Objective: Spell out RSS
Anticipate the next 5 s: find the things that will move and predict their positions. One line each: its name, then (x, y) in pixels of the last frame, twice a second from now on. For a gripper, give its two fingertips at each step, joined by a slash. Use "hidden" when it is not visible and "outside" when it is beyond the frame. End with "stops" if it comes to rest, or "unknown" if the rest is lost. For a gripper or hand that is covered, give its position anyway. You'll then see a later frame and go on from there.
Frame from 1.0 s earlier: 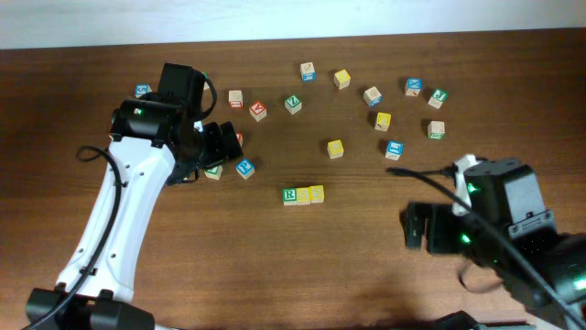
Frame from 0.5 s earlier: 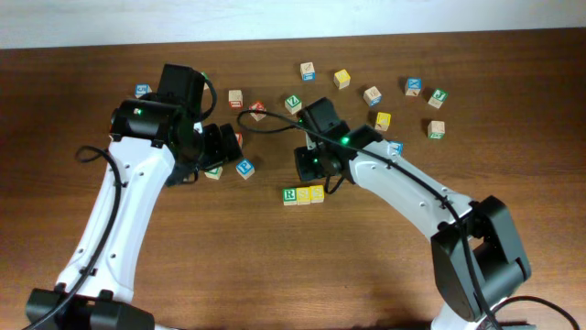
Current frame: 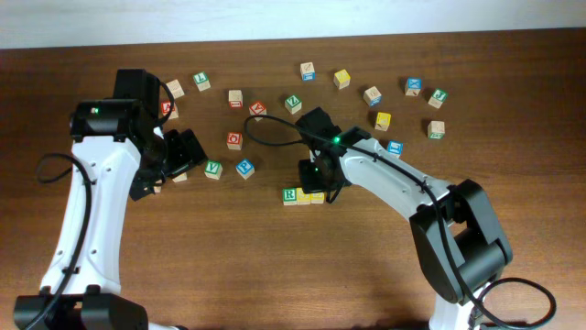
robot's left gripper: (155, 188)/(199, 162) (220, 180)/(220, 180) (272, 195)/(272, 195) (278, 198)/(278, 198) (196, 184)/(237, 166) (196, 184)/(238, 167) (195, 184)/(237, 167) (195, 184)/(237, 167) (195, 184)/(237, 167) (195, 184)/(237, 167) (174, 184)/(222, 177)
robot's right gripper: (315, 185)/(315, 185) (336, 195)/(337, 195) (326, 190)/(326, 190) (326, 192)/(326, 192) (374, 203)/(426, 202) (409, 252)/(463, 253) (405, 205)/(454, 198) (413, 195)/(461, 192) stops

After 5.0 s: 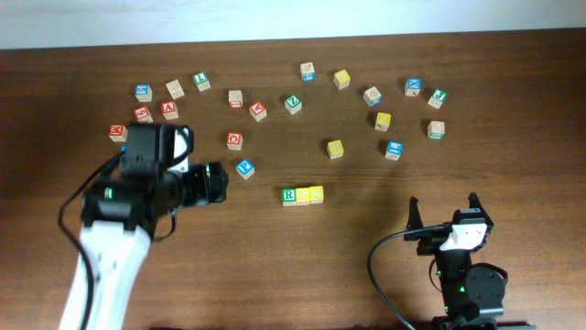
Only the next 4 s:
robot's left gripper: (174, 184)/(222, 177) (140, 224)/(196, 225) (127, 201)/(182, 197) (139, 213)/(189, 207) stops

